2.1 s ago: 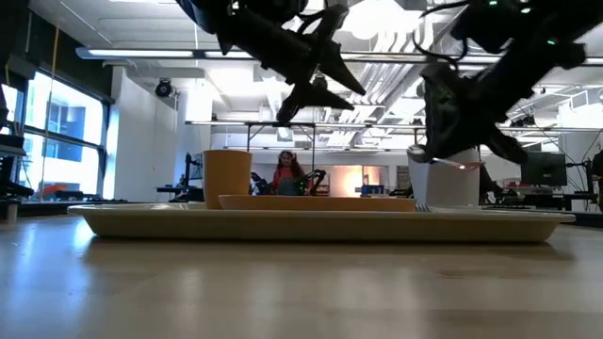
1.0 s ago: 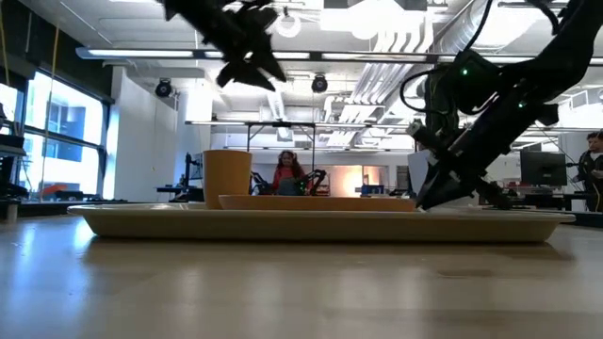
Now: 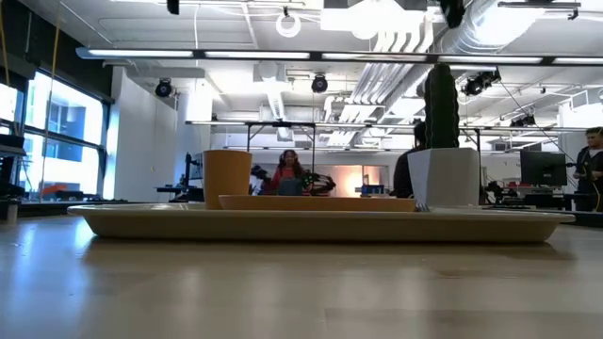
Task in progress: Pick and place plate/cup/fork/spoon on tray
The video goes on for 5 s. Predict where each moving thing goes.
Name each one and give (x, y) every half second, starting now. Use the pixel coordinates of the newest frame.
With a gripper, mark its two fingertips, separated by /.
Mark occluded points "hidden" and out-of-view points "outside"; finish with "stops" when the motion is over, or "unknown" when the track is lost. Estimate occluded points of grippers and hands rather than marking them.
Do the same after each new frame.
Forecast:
robot's left gripper: outside (205, 28)/(205, 28) (177, 59)/(177, 59) (168, 78)/(168, 78) (165, 93)/(165, 93) (162, 97)/(162, 97) (154, 91)/(154, 91) (159, 79)/(159, 79) (160, 54)/(160, 54) (157, 61)/(157, 61) (155, 49)/(155, 48)
robot's right gripper: outside (455, 13)/(455, 13) (476, 8)/(476, 8) (468, 48)/(468, 48) (473, 65)/(473, 65) (486, 78)/(486, 78) (494, 80)/(494, 80) (496, 74)/(496, 74) (500, 42)/(500, 42) (479, 38)/(479, 38) (472, 43)/(472, 43)

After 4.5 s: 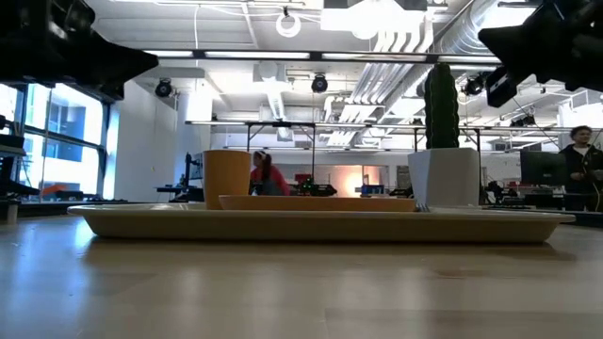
robot's left gripper: (157, 61)/(157, 61) (155, 49)/(155, 48) (152, 40)/(152, 40) (160, 72)/(160, 72) stops
robot's right gripper: (479, 38)/(479, 38) (472, 43)/(472, 43) (481, 28)/(481, 28) (489, 41)/(489, 41) (488, 57)/(488, 57) stops

